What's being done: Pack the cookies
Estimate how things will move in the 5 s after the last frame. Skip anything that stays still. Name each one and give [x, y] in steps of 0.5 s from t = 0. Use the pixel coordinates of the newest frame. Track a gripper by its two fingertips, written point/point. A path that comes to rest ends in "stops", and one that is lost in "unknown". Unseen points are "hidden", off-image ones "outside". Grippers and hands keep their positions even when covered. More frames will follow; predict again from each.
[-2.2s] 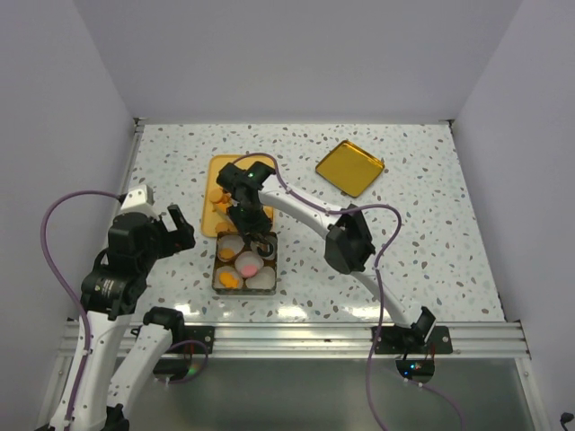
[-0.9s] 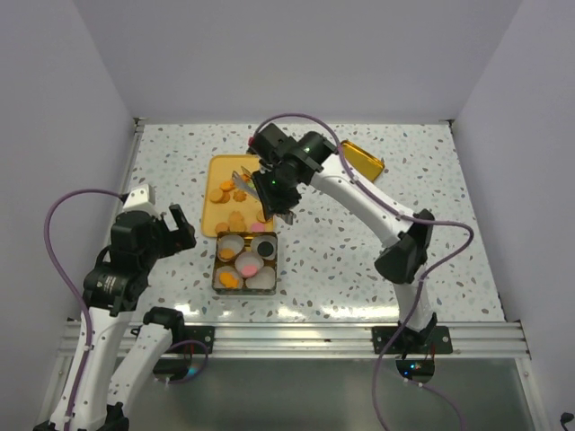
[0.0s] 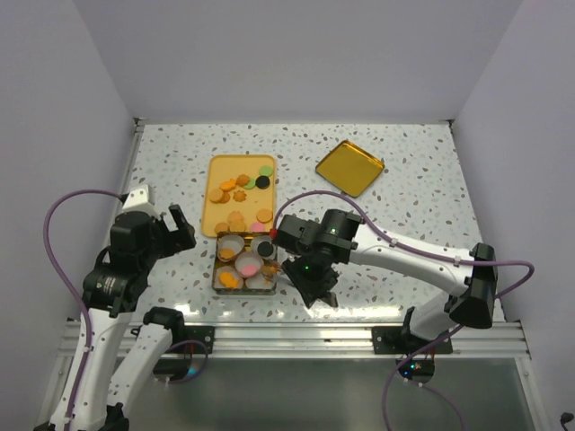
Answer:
metal tongs: [300, 285] [292, 284] [288, 280] [289, 271] [321, 223] [388, 217] [396, 225] [393, 228] stops
robot's right gripper: [308, 304]/[316, 298] [299, 304]/[307, 298] [296, 300]/[308, 292] [297, 298]/[310, 289] [317, 239]/[332, 235] [378, 241]/[392, 245] [376, 247]/[391, 254] [373, 246]/[392, 255] [372, 185]/[391, 196] [363, 182]/[376, 189] [364, 187]/[373, 192]

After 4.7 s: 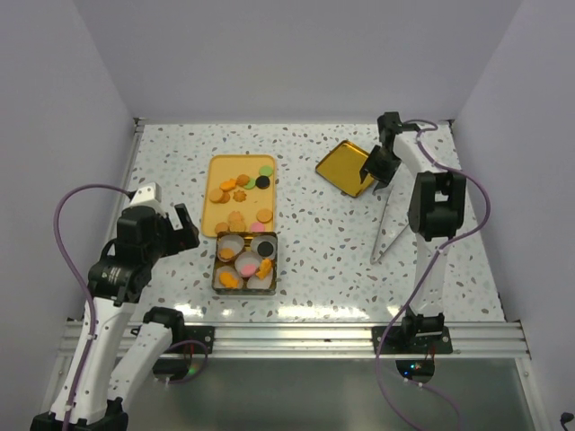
green tin lid with gold inside: [349, 168] [349, 168] [337, 164] [302, 156] [258, 170] [251, 171] [251, 163] [239, 158] [225, 158] [223, 156] [219, 153]
robot's left gripper: [163, 237]/[197, 229] [164, 237]/[197, 230] [166, 236]/[199, 228] [184, 195]/[216, 192] [201, 178]/[230, 180] [216, 182]/[231, 184] [227, 179]/[230, 179] [208, 170]/[212, 170] [197, 168]/[202, 169] stops
robot's right gripper: [363, 183]/[375, 190] [365, 188]/[371, 191] [366, 187]/[366, 187] [326, 166]/[326, 166] [293, 181]/[293, 181] [285, 185]/[286, 185] [278, 179]/[291, 184] [266, 151]/[286, 161] [235, 122]/[252, 146] [217, 107]/[230, 138] [219, 112]/[228, 138]

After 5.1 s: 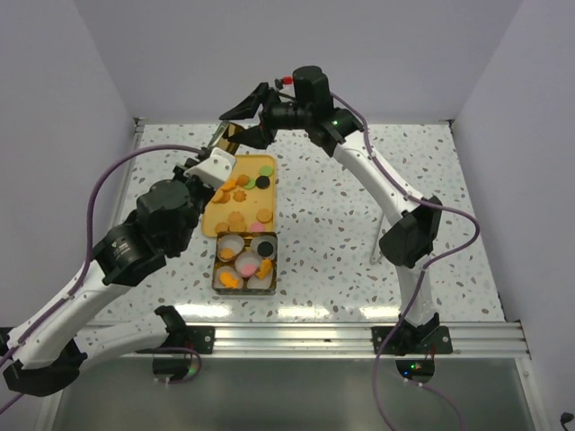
green tin lid with gold inside: [218, 152] [220, 153] [225, 152] [269, 150] [314, 152] [344, 161] [355, 170] [360, 175] stops
robot's left gripper: [195, 166]/[200, 168] [194, 168]/[202, 174] [178, 158]/[213, 182] [187, 173]/[227, 192] [195, 219]/[231, 230] [199, 231]/[231, 237] [199, 245]/[225, 242] [199, 243]/[224, 239] [201, 246]/[223, 242] [206, 251]/[221, 248] [215, 252]/[221, 250]
robot's right gripper: [221, 119]/[228, 139] [230, 141]/[232, 147] [237, 145]/[239, 150] [290, 131]/[291, 134] [321, 137]/[323, 139] [348, 143]/[350, 145] [357, 157]/[359, 159] [359, 163]/[362, 165] [360, 163]/[363, 164] stops

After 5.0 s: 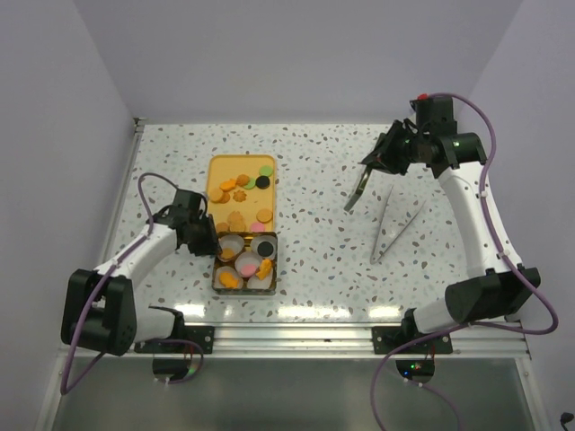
round black cookie: [265, 249] [267, 237] [269, 227] [270, 221] [271, 215] [271, 214] [271, 214] [271, 214] hidden hidden hidden
orange fish-shaped cookie: [263, 268] [268, 255] [272, 245] [273, 240] [275, 234] [276, 233] [276, 233] [276, 233] [276, 233] hidden hidden
green tin lid with gold inside: [364, 176] [365, 180] [361, 181] [354, 180] [347, 179] [305, 175] [263, 176] [257, 197] [260, 216] [263, 222] [271, 226]
square cookie tin with paper cups: [245, 263] [250, 252] [253, 243] [255, 237] [257, 231] [257, 230] stops
yellow tray of cookies: [239, 196] [239, 187] [239, 181] [238, 177] [238, 173] stops
robot's left gripper: [215, 252]/[221, 250] [221, 244]/[224, 243] [226, 224]/[229, 223] [221, 222]/[235, 217] [211, 210]/[235, 204] [197, 205]/[226, 199] [204, 218]/[230, 212] [209, 223]/[232, 215] [220, 229]/[239, 221] [224, 236]/[242, 227] [224, 236]/[242, 227]
robot's right gripper: [365, 162]/[367, 164] [365, 165]/[367, 166] [366, 170]/[368, 172] [366, 168]/[368, 170] [353, 169]/[355, 171] [308, 164]/[310, 166] [273, 168]/[273, 170] [273, 182]/[273, 184] [277, 206]/[278, 207] [281, 214]/[282, 215] [293, 222]/[298, 227]

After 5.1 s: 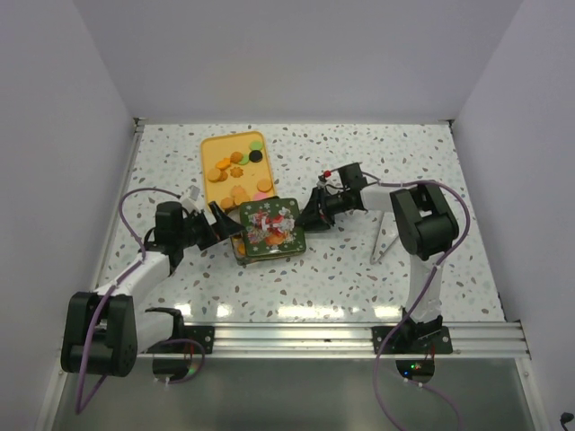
green tin lid with gold inside: [272, 228] [271, 225] [264, 226] [260, 226] stops
robot's left gripper: [224, 236]/[243, 227] [224, 237]/[243, 228] [226, 239]/[244, 230] [228, 242]/[245, 233] [230, 241]/[244, 235] [231, 241]/[242, 237] [230, 250]/[243, 244] [223, 250]/[241, 242] [222, 244]/[241, 235] [224, 231]/[243, 221] [227, 219]/[245, 209]
robot's right gripper: [295, 224]/[300, 230] [293, 221]/[299, 226] [283, 220]/[289, 225] [279, 222]/[287, 227] [275, 221]/[288, 228] [274, 228]/[290, 233] [274, 229]/[290, 234] [272, 225]/[291, 230] [268, 217]/[288, 221] [269, 212]/[289, 217] [282, 205]/[299, 210]

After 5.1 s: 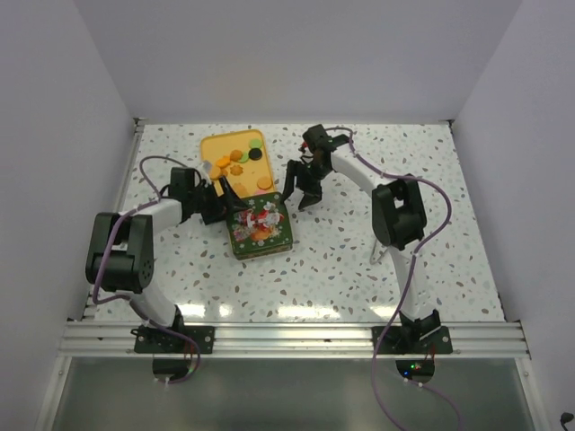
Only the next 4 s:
green tin lid with gold inside: [259, 224] [261, 221] [261, 220] [261, 219] [262, 218] [262, 215] stops
square cookie tin with paper cups: [259, 227] [261, 224] [261, 223] [261, 222] [262, 221] [262, 219] stops
robot's left gripper: [228, 217]/[246, 207] [230, 212]/[248, 202] [231, 211]/[249, 201] [232, 210]/[250, 201] [228, 210]/[249, 201] [224, 202]/[246, 196] [224, 189]/[246, 183] [213, 169]/[235, 163] [195, 169]/[221, 163]
robot's right gripper: [282, 203]/[298, 209] [286, 198]/[303, 202] [294, 213]/[295, 213] [278, 247]/[278, 247] [272, 245]/[272, 245] [275, 242]/[275, 242] [276, 238]/[276, 238] [277, 229]/[277, 229] [272, 205]/[287, 202]

